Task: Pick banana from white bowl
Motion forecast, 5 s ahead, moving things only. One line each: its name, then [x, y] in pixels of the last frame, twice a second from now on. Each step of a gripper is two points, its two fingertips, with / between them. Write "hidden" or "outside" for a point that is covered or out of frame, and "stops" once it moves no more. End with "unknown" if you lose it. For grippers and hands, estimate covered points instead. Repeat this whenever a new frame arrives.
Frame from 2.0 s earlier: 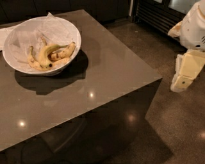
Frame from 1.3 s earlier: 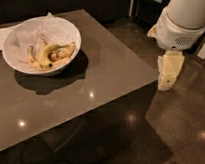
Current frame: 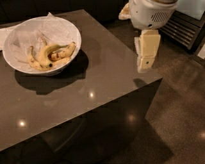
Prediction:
robot gripper: [120, 18]/[142, 71] [116, 14]/[137, 68] [110, 11]/[132, 65] [106, 9]/[128, 63] [105, 7]/[127, 62] [100, 7]/[123, 60] [96, 6]/[121, 57] [90, 3]/[119, 53] [84, 1]/[116, 49] [78, 0]/[113, 45] [73, 0]/[107, 40]

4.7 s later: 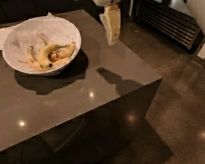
robot gripper: [76, 0]/[111, 44] [72, 0]/[105, 39] [67, 0]/[99, 34] [63, 0]/[93, 31] [58, 0]/[87, 27] [55, 0]/[84, 26] [54, 0]/[81, 26] [49, 7]/[71, 26] [44, 14]/[61, 26] [36, 16]/[56, 30] [29, 17]/[49, 33]

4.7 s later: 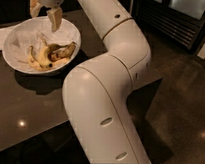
robot gripper: [34, 16]/[54, 31] [27, 18]/[46, 33] [23, 23]/[42, 37] [20, 28]/[40, 42] [17, 34]/[37, 47] [18, 39]/[39, 52] [23, 43]/[44, 56] [31, 46]/[51, 58] [38, 45]/[58, 57] [43, 45]/[63, 56] [45, 43]/[65, 52]

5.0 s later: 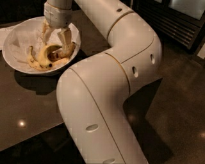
robot gripper: [45, 43]/[65, 52] [43, 42]/[63, 52] [41, 42]/[60, 52] [39, 42]/[57, 52] [36, 43]/[55, 52] [34, 44]/[53, 53] [33, 45]/[52, 54] [34, 47]/[52, 56] [33, 49]/[51, 58] [33, 53]/[52, 60] [33, 56]/[53, 61]

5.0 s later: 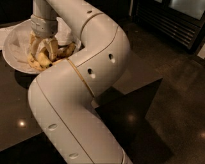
yellow banana with green stem: [47, 54] [47, 55] [47, 54] [46, 52] [46, 48] [45, 44] [41, 38] [39, 35] [38, 34] [44, 32] [46, 31]
robot gripper: [33, 56]/[53, 61] [37, 53]/[51, 59] [38, 53]/[50, 58] [38, 51]/[49, 56] [36, 45]/[47, 50] [35, 40]/[45, 45] [30, 35]/[41, 39] [27, 31]/[39, 35] [27, 29]/[38, 34] [34, 28]/[45, 32] [36, 26]/[46, 31]

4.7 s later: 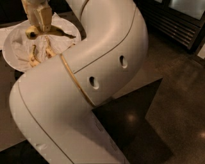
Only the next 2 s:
yellow banana with green stem: [45, 31] [46, 30] [49, 28] [55, 26] [60, 23]
robot gripper: [35, 27]/[46, 31] [36, 26]/[46, 30] [40, 23]/[50, 28] [46, 20]/[55, 26] [52, 17]/[60, 23]

